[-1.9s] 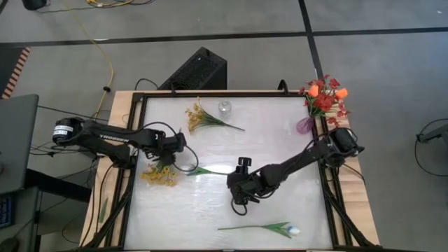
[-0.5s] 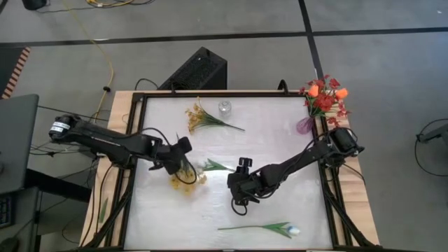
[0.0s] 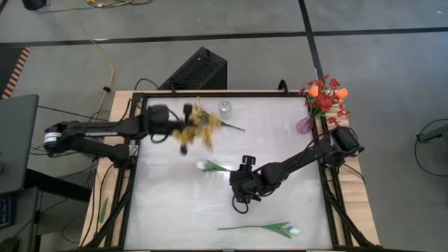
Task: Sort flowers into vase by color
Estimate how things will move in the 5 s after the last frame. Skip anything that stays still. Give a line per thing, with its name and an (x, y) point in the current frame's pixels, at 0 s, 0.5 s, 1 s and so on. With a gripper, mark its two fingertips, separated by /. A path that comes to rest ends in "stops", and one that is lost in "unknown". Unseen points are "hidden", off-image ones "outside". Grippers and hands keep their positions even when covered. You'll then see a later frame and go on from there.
yellow flower bunch: (199, 131) (207, 99) (213, 80) (215, 82) (220, 83) (226, 84) (226, 83) stops
yellow flower bunch: (208, 119) (208, 119) (208, 119) (208, 119) (208, 119) (208, 119) (208, 119) (208, 120) (207, 121) (185, 109) (181, 99)
robot's left gripper: (208, 130)/(208, 131) (218, 93)/(218, 94) (221, 90)/(221, 91) (220, 92)/(220, 93) (221, 97)/(222, 99) (208, 97)/(212, 106) (191, 120)/(194, 128) (193, 126)/(196, 134) (193, 126)/(196, 134) (197, 150)/(195, 160) (191, 144)/(193, 153)
robot's right gripper: (235, 183)/(236, 172) (242, 176)/(244, 165) (248, 171)/(250, 161) (247, 167)/(249, 156) (245, 160)/(248, 150) (241, 156)/(242, 145) (230, 138)/(232, 129) (233, 132)/(237, 124) (234, 134)/(234, 134) (215, 131)/(216, 130) (211, 126)/(211, 126)

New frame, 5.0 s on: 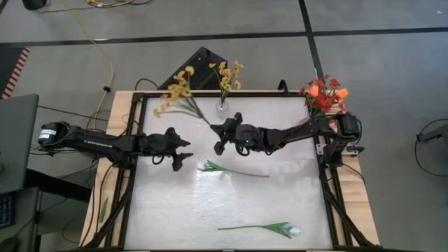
yellow flower bunch: (181, 99) (180, 106) (179, 113) (179, 115) (178, 120) (187, 106) (208, 81) (207, 78) (210, 77) (214, 80) (218, 85)
robot's left gripper: (191, 144)/(193, 153) (188, 133)/(191, 143) (197, 130)/(199, 141) (204, 132)/(205, 142) (204, 137)/(205, 137) (203, 123)/(203, 123) (215, 98)/(215, 98) (216, 94)/(216, 94) (216, 95)/(216, 95) (221, 101)/(221, 101) (220, 102)/(223, 107)
robot's right gripper: (211, 126)/(211, 126) (210, 137)/(210, 136) (207, 142)/(207, 141) (207, 143)/(207, 142) (207, 144)/(207, 142) (224, 151)/(226, 143) (234, 155)/(238, 147) (236, 158)/(240, 150) stops

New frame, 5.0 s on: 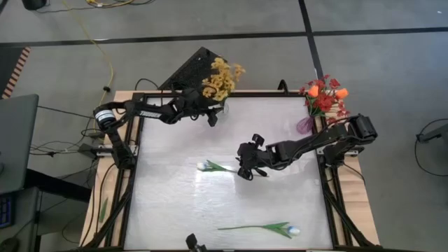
yellow flower bunch: (218, 85) (217, 88) (220, 103) (223, 106) stops
white tulip: (226, 169) (226, 169) (226, 169) (226, 169) (226, 169) (220, 161) (212, 152) (205, 144) (205, 145) (205, 146) (200, 139)
robot's left gripper: (220, 102)/(223, 107) (207, 106)/(211, 114) (192, 132)/(194, 141) (183, 125)/(187, 134) (187, 133)/(188, 143) (186, 133)/(188, 143) (196, 144)/(194, 155) (212, 150)/(211, 161) (220, 155)/(218, 165) (220, 160)/(219, 161) (218, 157)/(218, 158)
robot's right gripper: (236, 159)/(239, 151) (236, 170)/(238, 162) (233, 179)/(234, 171) (233, 175)/(234, 167) (234, 174)/(235, 168) (231, 167)/(231, 167) (219, 151)/(219, 151) (210, 152)/(210, 152) (210, 152)/(210, 152) (210, 152)/(210, 152) (211, 156)/(212, 151)

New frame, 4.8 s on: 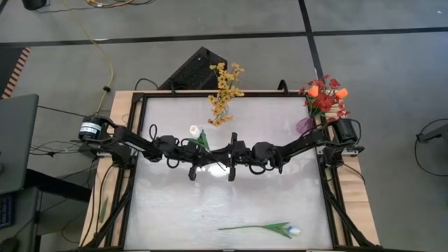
white tulip: (205, 146) (193, 128) (189, 94) (196, 74) (201, 71) (203, 73) (207, 76) (208, 79) (210, 83) (211, 88) (207, 92)
robot's left gripper: (220, 160)/(220, 160) (208, 142)/(208, 142) (191, 95)/(191, 95) (212, 91)/(212, 91) (213, 85)/(213, 85) (215, 87)/(215, 87) (217, 90)/(217, 90) (217, 94)/(217, 94) (217, 99)/(217, 99) (218, 102)/(218, 102) (218, 103)/(219, 106)
robot's right gripper: (210, 154)/(210, 151) (222, 164)/(223, 155) (226, 168)/(227, 159) stops

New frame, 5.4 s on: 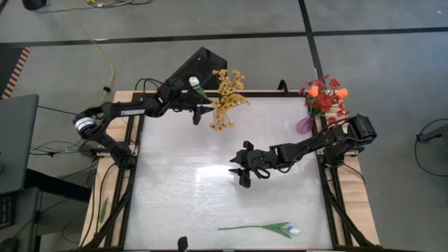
robot's left gripper: (213, 103)/(214, 108) (205, 102)/(206, 108) (191, 114)/(191, 121) (184, 87)/(185, 88) (199, 88)/(199, 88) (197, 84)/(197, 84) (185, 106)/(185, 106) (201, 161)/(201, 161) (204, 170)/(204, 170) stops
robot's right gripper: (228, 170)/(230, 161) (228, 170)/(230, 161) (228, 168)/(230, 159) (228, 168)/(230, 159) (228, 168)/(230, 159) (229, 167)/(230, 159) (234, 191)/(233, 182) (248, 220)/(247, 211) (258, 233)/(258, 226) (260, 230)/(260, 224) (262, 226)/(262, 226)

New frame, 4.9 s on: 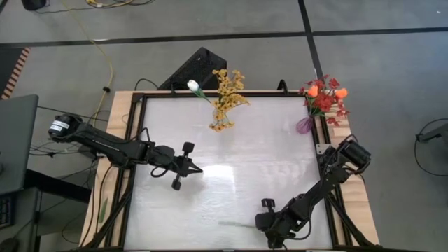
white tulip: (265, 228) (243, 198) (232, 174) (232, 172) (232, 174) (236, 163) (240, 159) (228, 167) (229, 169) (232, 165) (237, 150)
robot's left gripper: (203, 171)/(203, 171) (205, 178)/(204, 181) (212, 180)/(209, 189) (215, 180)/(214, 187) (213, 184)/(213, 185) (216, 174)/(216, 174) (223, 171)/(223, 171) (215, 172)/(215, 172) (219, 175)/(219, 175) (220, 173)/(220, 173) (218, 164)/(218, 170)
robot's right gripper: (263, 228)/(263, 226) (243, 202)/(243, 202) (225, 178)/(225, 178) (226, 175)/(225, 174) (223, 176)/(222, 174) (219, 192)/(217, 183) (240, 198)/(240, 190) (232, 180)/(232, 174) (218, 179)/(216, 168) (214, 174)/(213, 166) (218, 163)/(218, 162)

